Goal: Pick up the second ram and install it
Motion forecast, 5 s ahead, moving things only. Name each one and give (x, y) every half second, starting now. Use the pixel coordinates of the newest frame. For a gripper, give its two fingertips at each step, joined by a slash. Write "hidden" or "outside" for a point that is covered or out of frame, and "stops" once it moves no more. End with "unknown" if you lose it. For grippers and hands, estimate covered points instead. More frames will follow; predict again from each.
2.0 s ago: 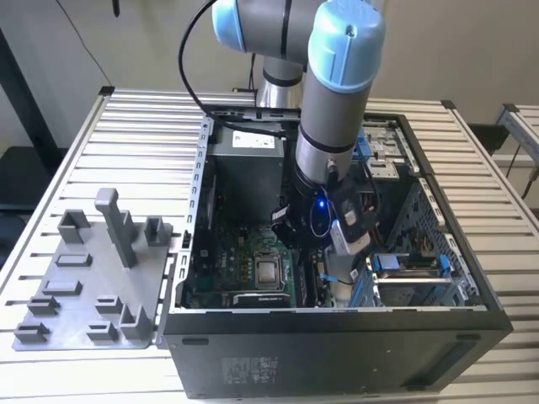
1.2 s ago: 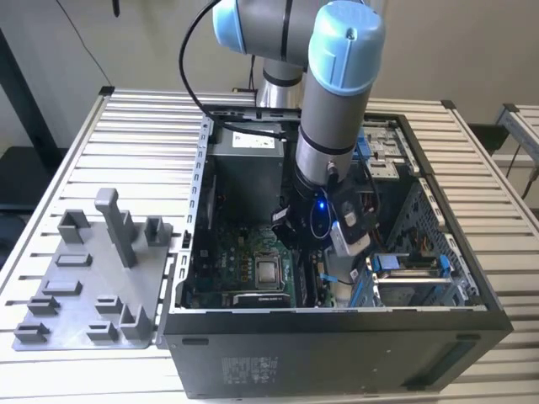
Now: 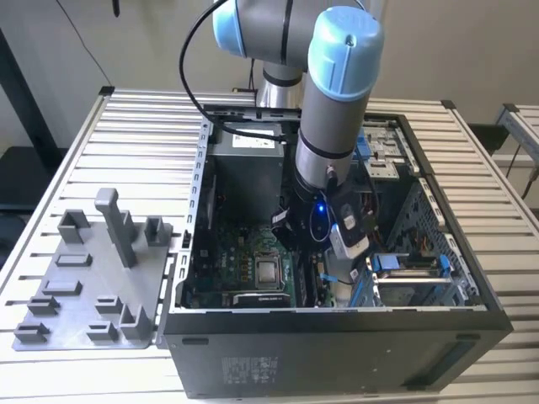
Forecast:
black robot gripper: (301, 251)/(305, 252) (301, 247)/(306, 247) (302, 242)/(307, 243) (303, 240)/(307, 241) (303, 238)/(307, 239) stops

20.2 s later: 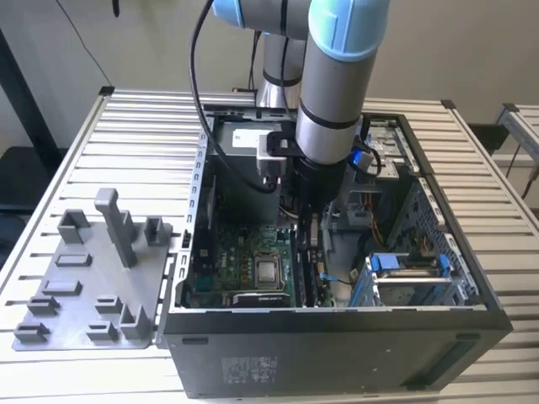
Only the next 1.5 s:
black robot gripper: (307, 240)/(306, 237) (308, 233)/(307, 229) (309, 228)/(308, 225) (309, 226)/(308, 223)

